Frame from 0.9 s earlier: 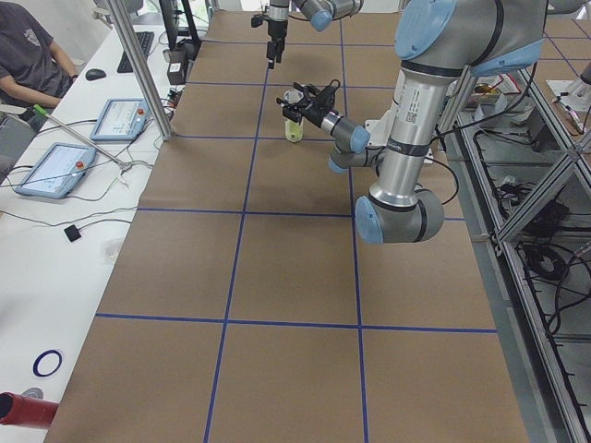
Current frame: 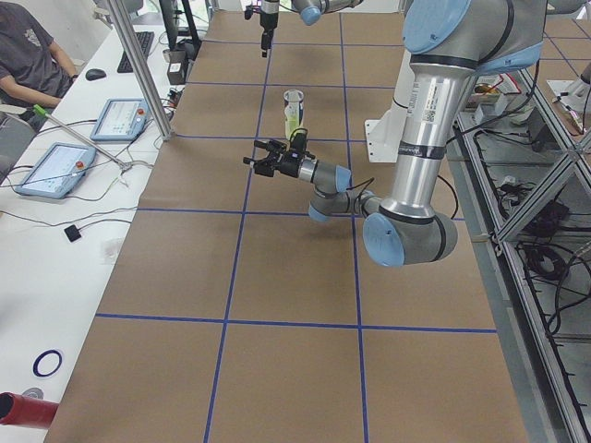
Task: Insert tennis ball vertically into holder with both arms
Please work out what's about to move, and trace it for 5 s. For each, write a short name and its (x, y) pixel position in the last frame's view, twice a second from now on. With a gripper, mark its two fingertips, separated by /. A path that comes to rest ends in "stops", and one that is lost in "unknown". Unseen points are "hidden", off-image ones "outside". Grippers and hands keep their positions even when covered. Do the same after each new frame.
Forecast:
robot's left gripper: (243, 158)/(253, 143) (227, 162)/(241, 148) (193, 171)/(212, 160) (172, 212)/(191, 194) (198, 244)/(210, 219) (228, 265)/(233, 238) (243, 271)/(240, 241) (251, 274)/(245, 245) (250, 279)/(250, 250) (242, 299)/(250, 269) (244, 312)/(251, 281)
robot's right gripper: (266, 58)/(269, 50) (266, 59)/(269, 50) (265, 58)/(268, 50) (261, 54)/(263, 45) (264, 45)/(265, 35) (270, 33)/(270, 25) (273, 26)/(273, 18) (277, 22)/(277, 14) stops

